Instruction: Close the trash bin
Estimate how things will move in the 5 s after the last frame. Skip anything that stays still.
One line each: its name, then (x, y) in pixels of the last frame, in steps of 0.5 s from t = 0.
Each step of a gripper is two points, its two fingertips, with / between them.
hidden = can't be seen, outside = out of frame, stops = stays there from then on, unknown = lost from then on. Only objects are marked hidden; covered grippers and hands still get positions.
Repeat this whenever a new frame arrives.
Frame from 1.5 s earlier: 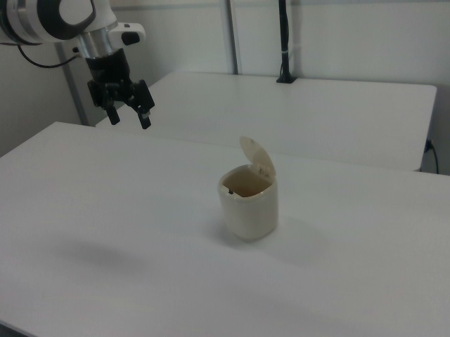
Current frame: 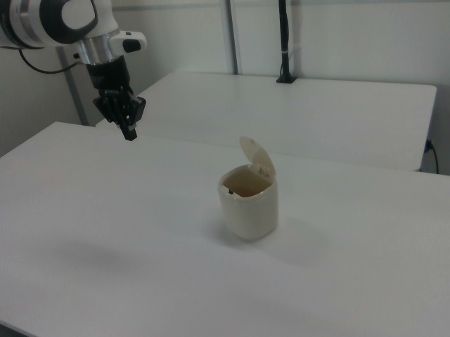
cream trash bin lid: (257, 157) (257, 157) (257, 157) (257, 158) (255, 161) (253, 165) (251, 169) (250, 174) (249, 178) stops
gripper: (133, 139)/(130, 139) (147, 141)/(146, 141) (220, 126)/(219, 126) (266, 118)/(266, 118) (273, 133)/(272, 133) (257, 156)/(257, 155) (246, 169)/(246, 169) (238, 183)/(238, 183) (240, 181)/(239, 181) (217, 161)/(216, 161) (163, 143)/(161, 143)

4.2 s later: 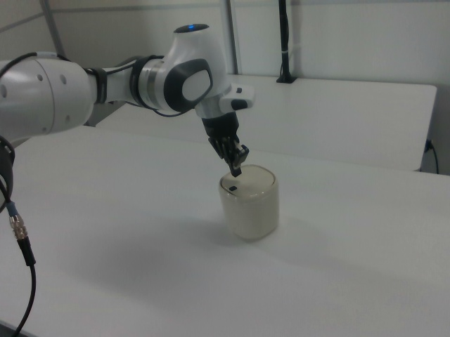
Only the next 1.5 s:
gripper: (238, 175)/(237, 175) (191, 154)/(190, 154) (152, 136)/(149, 136) (146, 131)/(127, 128)

